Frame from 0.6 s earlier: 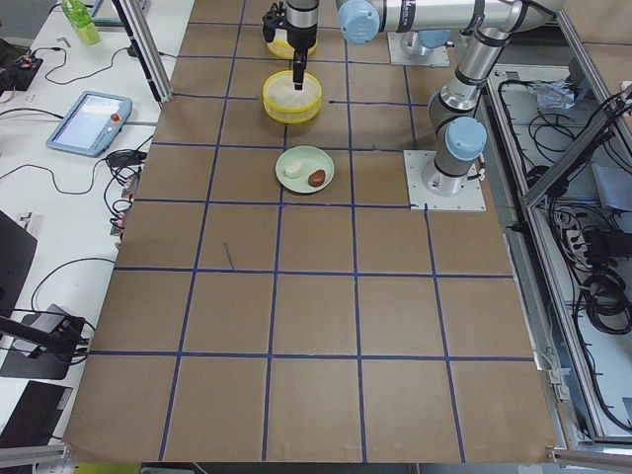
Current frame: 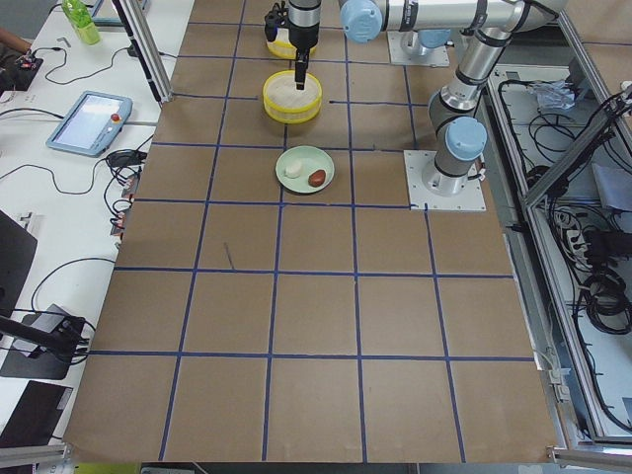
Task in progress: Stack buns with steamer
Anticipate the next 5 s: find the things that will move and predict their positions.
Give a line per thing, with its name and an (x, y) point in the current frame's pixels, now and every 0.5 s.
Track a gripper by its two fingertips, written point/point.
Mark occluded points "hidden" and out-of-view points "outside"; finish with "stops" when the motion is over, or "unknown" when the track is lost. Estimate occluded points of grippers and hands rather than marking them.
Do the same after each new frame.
white bun: (293, 169) (293, 169) (293, 169) (293, 168) (293, 165) (292, 139) (292, 95) (292, 83) (285, 91) (280, 96) hidden
yellow steamer basket: (291, 37) (291, 37) (291, 37) (291, 37) (291, 37) (291, 36) (290, 31) (288, 20) (284, 32) (284, 47) (289, 67)
right gripper: (300, 90)/(300, 84) (298, 117)/(298, 110) (295, 145)/(295, 138) (289, 170)/(289, 163) (290, 166)/(290, 160) (290, 140)/(290, 134) (290, 95)/(290, 90) (292, 83)/(293, 78) (287, 91)/(288, 86) (289, 115)/(290, 108) (300, 158)/(301, 152)
left gripper: outside outside outside outside outside (290, 24)/(290, 19) (290, 18)/(290, 15) (289, 7)/(289, 5) (287, 18)/(287, 15) (288, 33)/(288, 30) (294, 53)/(294, 49)

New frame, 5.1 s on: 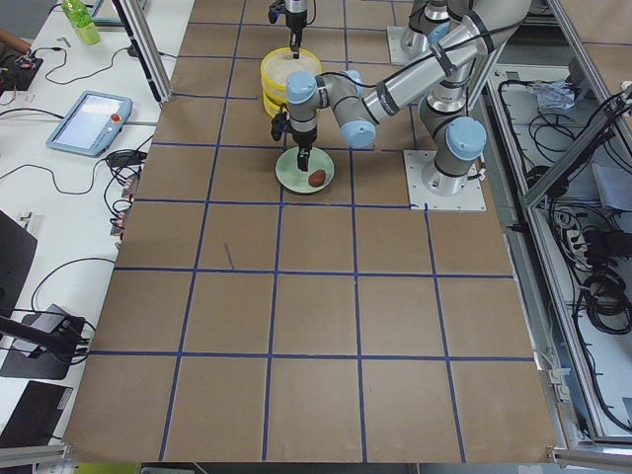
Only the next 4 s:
brown bun: (317, 178) (316, 177) (315, 177) (309, 159) (294, 118) (296, 97) (306, 84) (311, 76) (311, 76)
right gripper: (303, 171)/(304, 164) (305, 173)/(307, 167) (308, 175)/(310, 169) (303, 159)/(305, 153) (290, 118)/(292, 112) (283, 98)/(285, 93) (279, 87)/(281, 81) (279, 81)/(280, 76) (285, 84)/(285, 78)

